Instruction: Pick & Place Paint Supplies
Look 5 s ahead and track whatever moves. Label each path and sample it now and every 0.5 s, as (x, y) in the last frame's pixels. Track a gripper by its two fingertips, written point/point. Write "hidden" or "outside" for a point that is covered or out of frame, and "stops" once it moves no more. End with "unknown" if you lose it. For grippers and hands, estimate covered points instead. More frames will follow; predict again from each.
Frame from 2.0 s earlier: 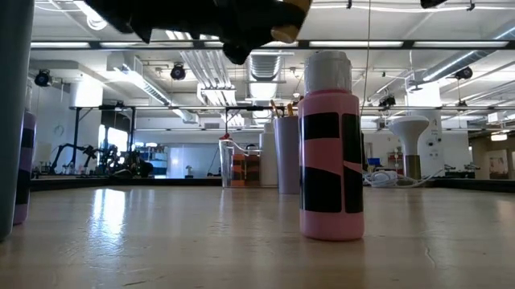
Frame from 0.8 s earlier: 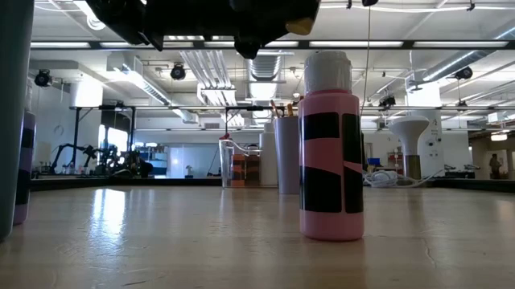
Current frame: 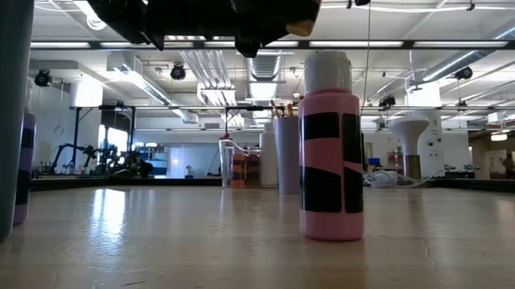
small yellow paint bottle with black tape: (307, 6) (307, 6) (307, 10) (306, 13) (305, 18) (290, 37) (273, 80) (259, 103) (253, 123) (251, 140) (253, 150)
robot's left gripper: (315, 15)/(317, 6) (315, 14)/(317, 6) (315, 19)/(317, 11) (314, 21)/(317, 12) (287, 44)/(300, 27) (247, 50)/(259, 35) (231, 64)/(242, 51) (223, 49)/(234, 34) stops
robot's right gripper: outside outside outside outside outside (292, 15)/(293, 19) (266, 65)/(267, 67) (250, 94)/(254, 95) (245, 109)/(250, 110) (244, 125)/(249, 125) (245, 134)/(251, 134)

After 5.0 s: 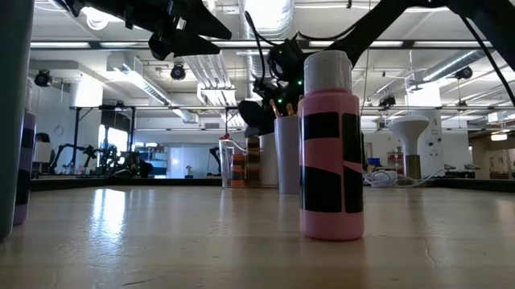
small yellow paint bottle with black tape: (253, 150) (253, 153) (254, 154) (255, 156) (254, 155) (254, 153) (253, 155) (252, 160) (251, 165) stops
robot's right gripper: (245, 134)/(251, 134) (246, 137)/(251, 137) (246, 139)/(252, 139) (247, 140)/(253, 141) (247, 140)/(252, 141) (247, 139)/(253, 139) (246, 137)/(252, 138) (244, 137)/(253, 138) (245, 137)/(251, 138) (250, 102)/(253, 102) (301, 55)/(302, 55)

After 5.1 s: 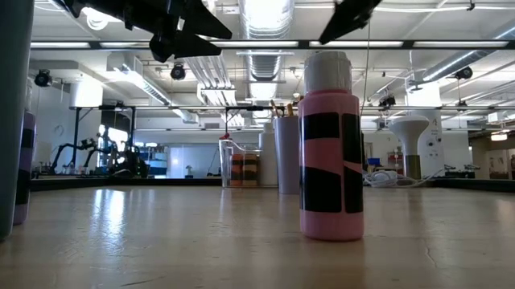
robot's left gripper: (224, 50)/(234, 33) (223, 51)/(233, 36) (223, 51)/(233, 36) (220, 56)/(229, 41) (208, 36)/(206, 12) (199, 29)/(195, 2) (199, 29)/(195, 3) (199, 30)/(195, 3) (197, 27)/outside outside (53, 3)/outside
robot's right gripper: (315, 45)/(316, 46) (383, 53)/(383, 54) (458, 42)/(454, 44) outside outside/(502, 11) outside outside outside outside (510, 22)/(461, 51) (486, 36)/(443, 61)

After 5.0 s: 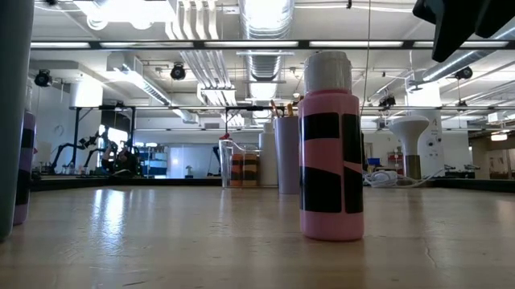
large red paint bottle: hidden hidden hidden hidden hidden hidden hidden (64, 88) (180, 62) (217, 89) (235, 106)
robot's left gripper: (53, 3)/outside (6, 25)/(4, 4) outside outside outside outside outside (44, 50)/(43, 43) (160, 32)/(161, 25) (202, 61)/(206, 57) (228, 77)/(233, 75)
robot's right gripper: (486, 36)/(443, 61) (457, 58)/(429, 69) (426, 68)/(411, 74) (429, 73)/(412, 80) (426, 73)/(412, 79) (427, 73)/(411, 79) (423, 75)/(410, 79) (396, 31)/(391, 37) (391, 35)/(390, 37) (398, 49)/(401, 50) (399, 50)/(404, 51)

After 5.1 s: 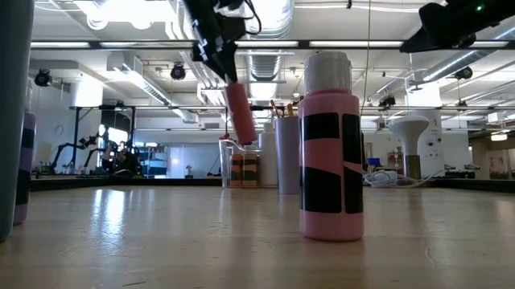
large red paint bottle: (239, 109) (233, 125) (231, 143) (234, 152) stops
robot's left gripper: (231, 82)/(235, 81) (228, 99)/(233, 98) (228, 115)/(232, 114) (230, 127)/(234, 126) (232, 124)/(238, 122) (223, 88)/(230, 86) (195, 43)/(201, 34) (142, 37)/(143, 21) (106, 28)/(102, 2) outside outside

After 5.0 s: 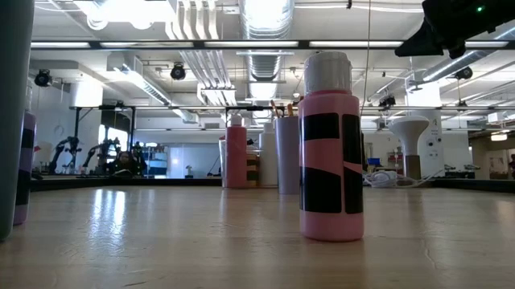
large yellow paint bottle: hidden hidden hidden hidden hidden hidden hidden (56, 120) (122, 103) (188, 87) (241, 73)
robot's left gripper: outside outside outside outside outside outside outside (72, 78)/(71, 73) (150, 79)/(154, 75) (207, 48)/(213, 43) (238, 44)/(243, 39)

